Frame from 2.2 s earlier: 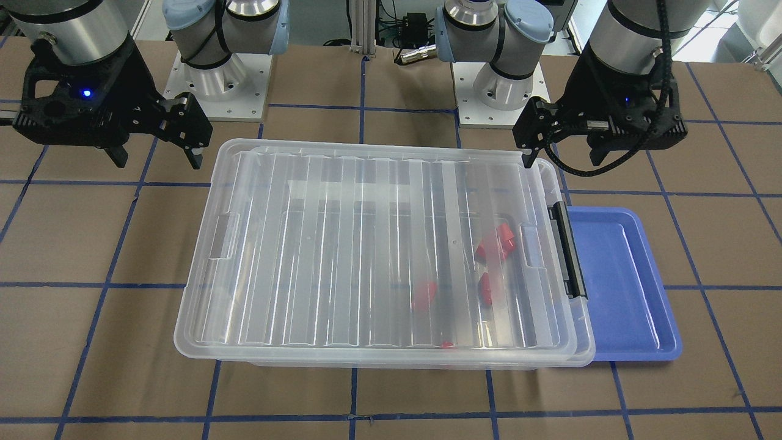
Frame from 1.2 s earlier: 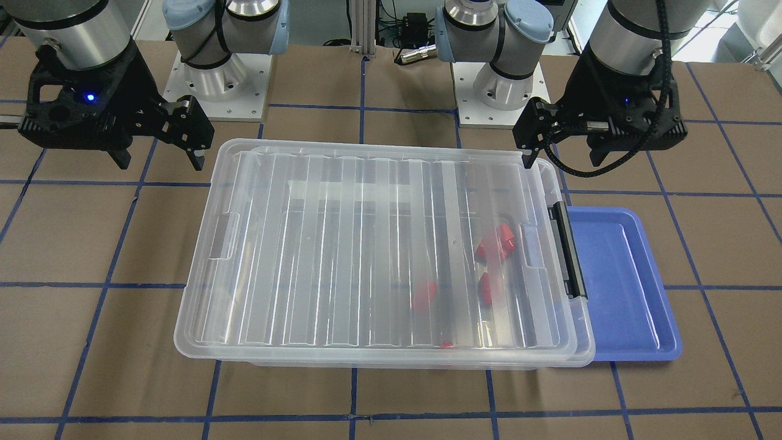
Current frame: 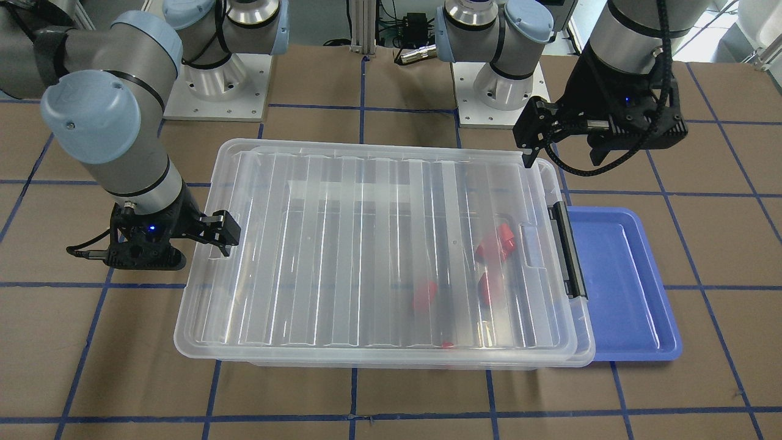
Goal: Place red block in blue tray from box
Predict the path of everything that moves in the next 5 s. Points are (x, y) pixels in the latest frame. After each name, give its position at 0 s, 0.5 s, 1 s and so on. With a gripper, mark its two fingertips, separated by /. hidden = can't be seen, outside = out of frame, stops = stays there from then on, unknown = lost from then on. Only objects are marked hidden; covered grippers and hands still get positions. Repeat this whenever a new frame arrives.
clear plastic box lid: (379, 248) (373, 248) (360, 248) (327, 248) (298, 248) (278, 247) (259, 247) stops
robot's left gripper: (589, 161)/(528, 163) (589, 161)/(527, 163) (589, 162)/(527, 164) (589, 162)/(527, 164) (593, 160)/(530, 162) (600, 169)/(535, 171) (593, 180)/(531, 181) (568, 221)/(510, 222) (542, 246)/(489, 244) (520, 257)/(472, 253) (516, 263)/(470, 259)
robot's right gripper: (225, 250)/(169, 249) (212, 248)/(156, 246) (193, 248)/(135, 244) (157, 250)/(97, 245) (128, 250)/(68, 243) (107, 249)/(46, 242) (85, 248)/(24, 240) (90, 248)/(26, 242) (147, 200)/(77, 200) (175, 186)/(108, 186) (176, 186)/(108, 186)

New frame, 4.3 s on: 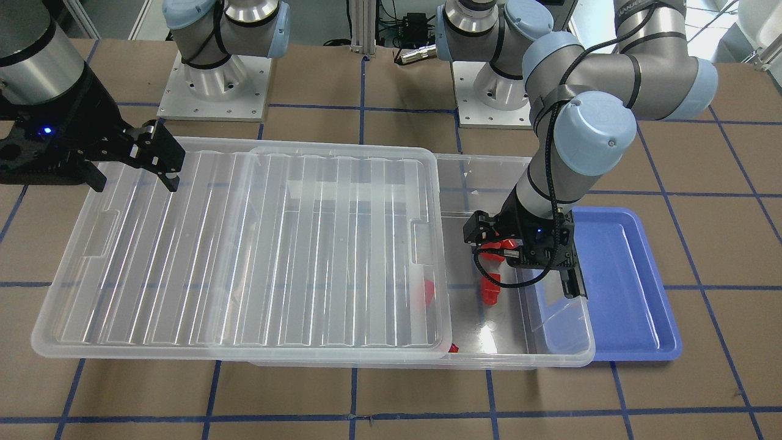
red block: (490, 288) (490, 288) (490, 288) (490, 288) (490, 288) (490, 288) (494, 285) (500, 280) (535, 276) (598, 272) (644, 270)
robot's left gripper: (525, 252)/(476, 249) (516, 262)/(470, 257) (514, 267)/(469, 263) (514, 270)/(471, 269) (516, 279)/(474, 280) (512, 282)/(473, 283) (497, 280)/(481, 280) (496, 277)/(480, 277) (529, 251)/(511, 251) (624, 241)/(607, 242) (643, 265)/(628, 265)
robot's right gripper: (172, 187)/(105, 186) (176, 186)/(109, 186) (175, 186)/(108, 186) (174, 186)/(107, 185) (173, 186)/(106, 185) (172, 185)/(105, 185) (164, 188)/(97, 188) (70, 196)/(3, 193) (16, 195)/outside (46, 223)/outside (61, 228)/(2, 226)

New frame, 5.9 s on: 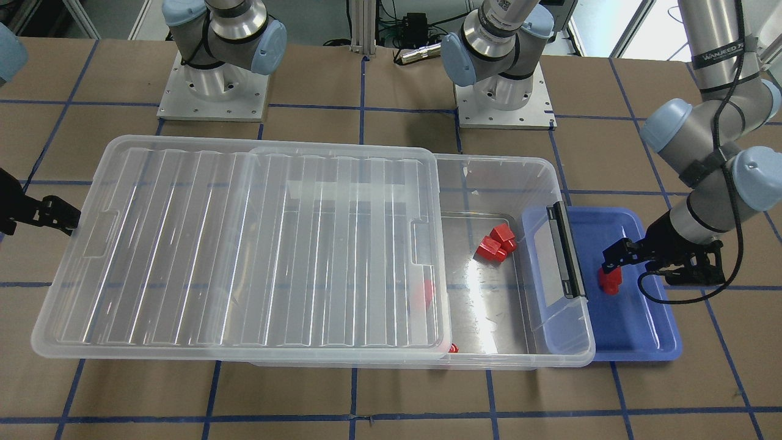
clear plastic box lid: (258, 247) (278, 248) (319, 248) (361, 248) (374, 248) (381, 249) (388, 249) stops
robot's left gripper: (641, 271)/(605, 270) (666, 252)/(622, 250) (641, 203)/(586, 204) (589, 174)/(530, 175) (566, 173)/(507, 176) stops
robot's right gripper: (73, 231)/(15, 229) (96, 234)/(40, 231) (137, 239)/(81, 235) (178, 240)/(122, 239) (202, 238)/(146, 240) (194, 236)/(134, 238) (198, 188)/(131, 188) (209, 181)/(141, 182) stops

